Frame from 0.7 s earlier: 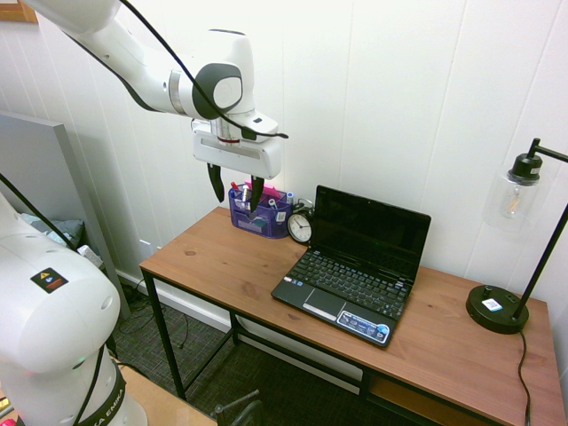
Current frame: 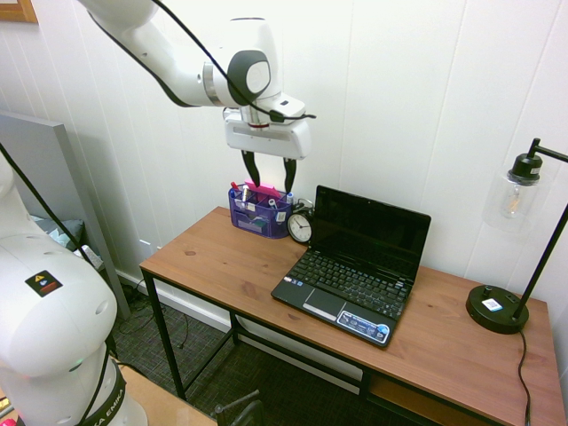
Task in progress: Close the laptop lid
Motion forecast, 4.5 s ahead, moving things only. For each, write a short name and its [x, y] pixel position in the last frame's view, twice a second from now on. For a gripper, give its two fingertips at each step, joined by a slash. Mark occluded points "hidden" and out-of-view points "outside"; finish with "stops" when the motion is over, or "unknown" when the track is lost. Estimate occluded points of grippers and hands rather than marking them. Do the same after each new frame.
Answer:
black laptop: [354, 265] [354, 265] [354, 265] [354, 265] [354, 265] [354, 265] [354, 265] [353, 268] [347, 280] [343, 291]
gripper: [285, 192]/[257, 185] [343, 176]/[315, 170] [376, 187]/[349, 180] [384, 200]/[358, 192] [382, 205]/[365, 199] [378, 205]/[372, 203] [373, 208]/[373, 208] [369, 209]/[369, 209] [354, 233]/[354, 233] [332, 266]/[332, 266]

